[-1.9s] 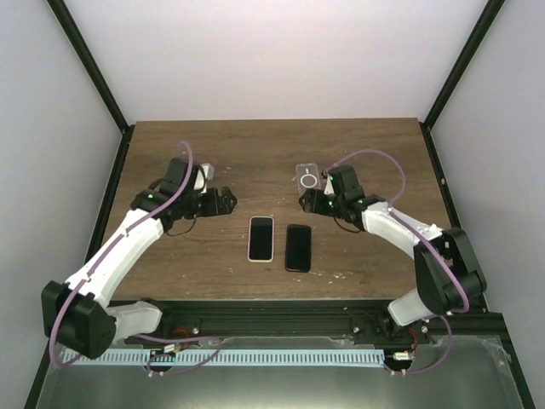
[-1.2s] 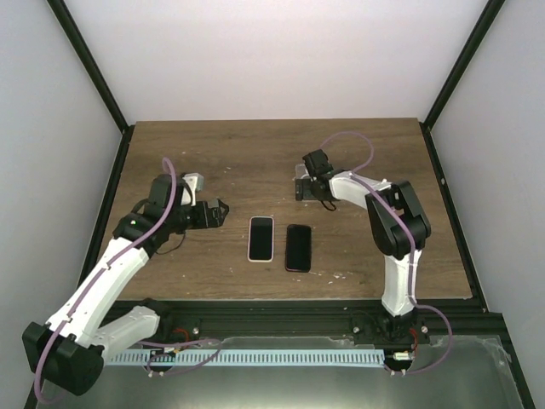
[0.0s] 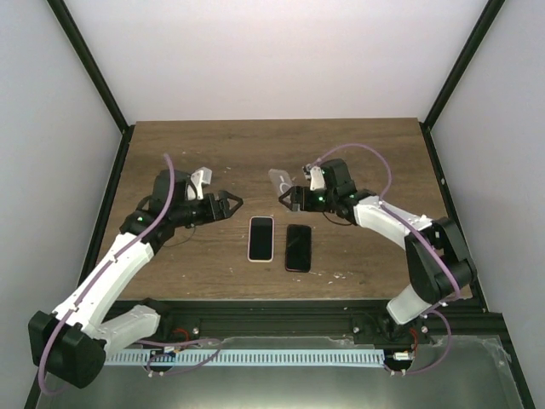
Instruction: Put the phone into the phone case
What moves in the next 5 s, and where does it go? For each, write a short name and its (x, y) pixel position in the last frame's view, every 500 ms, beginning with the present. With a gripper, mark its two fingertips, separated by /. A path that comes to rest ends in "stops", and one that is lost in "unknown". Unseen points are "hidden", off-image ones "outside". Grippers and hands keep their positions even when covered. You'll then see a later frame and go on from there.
clear phone case: (284, 189) (271, 214) (263, 233) (260, 238) (258, 239) (262, 230) (238, 203) (234, 212) (236, 220) stops
robot's left gripper: (223, 207)/(242, 202) (238, 198)/(250, 218) (253, 222)/(254, 248) (255, 224)/(253, 243) (254, 229)/(254, 233) (251, 222)/(251, 224) (224, 196)/(225, 197) (224, 212)/(226, 212) (210, 203)/(230, 198) (175, 183)/(201, 180) (167, 187)/(193, 188)
robot's right gripper: (280, 200)/(297, 201) (274, 221)/(280, 224) (269, 239)/(271, 243) (267, 242)/(269, 246) (264, 242)/(268, 247) (274, 218)/(282, 222) (290, 206)/(305, 208) (292, 208)/(308, 209) stops

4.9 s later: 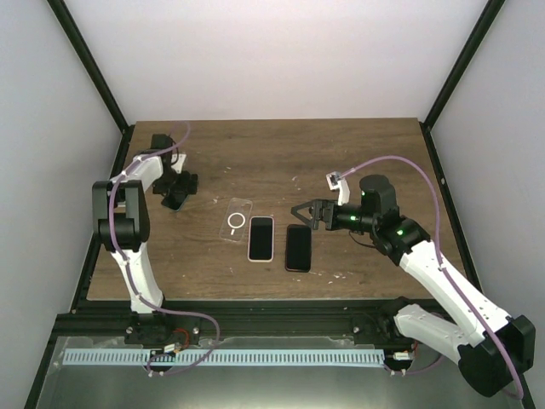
dark teal-edged phone: (181, 193) (181, 193) (183, 194) (184, 194) (185, 194) (199, 199) (218, 205) (227, 213) (232, 218) stops
robot's left gripper: (168, 190)/(194, 190) (169, 188)/(193, 188) (173, 192)/(195, 192) (171, 192)/(194, 193) (174, 192)/(195, 194) (185, 198)/(204, 199) (209, 202)/(229, 204) (224, 212)/(244, 214) (223, 216)/(243, 218) (223, 216)/(245, 219) (223, 213)/(242, 215)

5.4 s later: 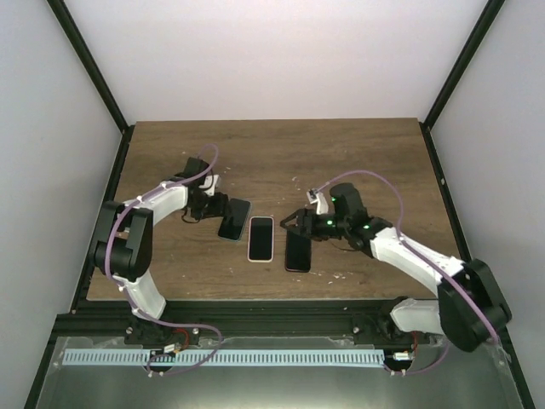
phone in pink case: (261, 239) (261, 239) (266, 240) (277, 240) stops
robot's left gripper: (214, 213)/(230, 211) (215, 216)/(228, 210) (220, 219)/(229, 214) (228, 220)/(235, 216) (224, 218)/(231, 214) (227, 220)/(231, 218) (224, 220)/(228, 218) (224, 222)/(226, 220) (222, 224)/(225, 222) (223, 227)/(228, 223) (222, 222)/(224, 220)
robot's right gripper: (281, 224)/(292, 228) (234, 240)/(246, 243) (233, 241)/(246, 243) (251, 230)/(261, 232) (249, 224)/(251, 224) (252, 221)/(256, 222) (247, 219)/(254, 221) (238, 215)/(247, 219) (234, 216)/(243, 221) (241, 215)/(253, 220) (232, 211)/(246, 215)

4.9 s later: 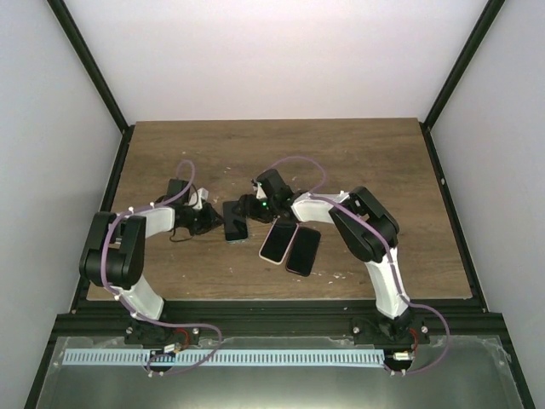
clear phone case: (235, 222) (232, 222) (231, 222) (233, 224) (239, 221) (248, 207) (244, 210) (241, 213) (240, 207) (239, 198) (239, 194)
dark teal-edged phone: (235, 221) (232, 221) (230, 222) (232, 224) (238, 220) (248, 207) (244, 209) (241, 212) (240, 207) (239, 198) (239, 194)
robot's left gripper: (222, 222)/(224, 220) (221, 221)/(222, 221) (220, 224)/(221, 222) (223, 227)/(224, 226) (218, 214)/(224, 209) (220, 199)/(224, 192) (226, 194)/(225, 189) (225, 193)/(226, 192) (224, 195)/(226, 192) (224, 210)/(225, 206) (230, 215)/(230, 212)
robot's right gripper: (232, 212)/(247, 216) (231, 210)/(244, 217) (227, 211)/(238, 219) (233, 224)/(237, 226) (242, 224)/(243, 225) (249, 205)/(249, 206) (244, 209)/(244, 209) (241, 211)/(242, 212) (241, 209)/(241, 210) (242, 194)/(242, 195) (241, 190)/(241, 192)

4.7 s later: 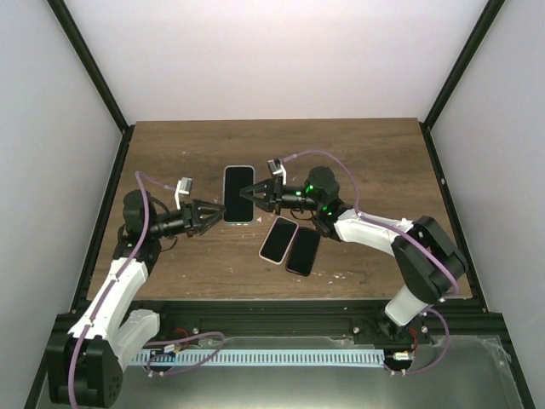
clear phone case: (238, 195) (239, 193) (239, 195) (239, 200) (240, 194) (240, 191) (241, 195) (241, 214) (241, 230) (240, 236) (239, 237)
dark teal-edged phone: (238, 195) (239, 193) (239, 195) (239, 200) (240, 194) (240, 191) (241, 195) (241, 214) (241, 230) (240, 236) (239, 237)
robot's left gripper: (225, 214)/(226, 209) (230, 214)/(230, 213) (230, 215)/(231, 213) (231, 208)/(232, 207) (232, 201)/(232, 200) (231, 195)/(231, 194) (233, 200)/(233, 199) (233, 215)/(234, 214) (234, 232)/(235, 231) (226, 238)/(236, 229) (206, 203)/(227, 195)
robot's right gripper: (242, 192)/(242, 193) (241, 190)/(242, 192) (241, 191)/(242, 193) (241, 200)/(241, 201) (242, 206)/(244, 210) (244, 213)/(245, 214) (245, 216)/(247, 220) (256, 205)/(267, 214) (266, 204)/(281, 211) (269, 204)/(286, 211) (284, 191)/(307, 196)

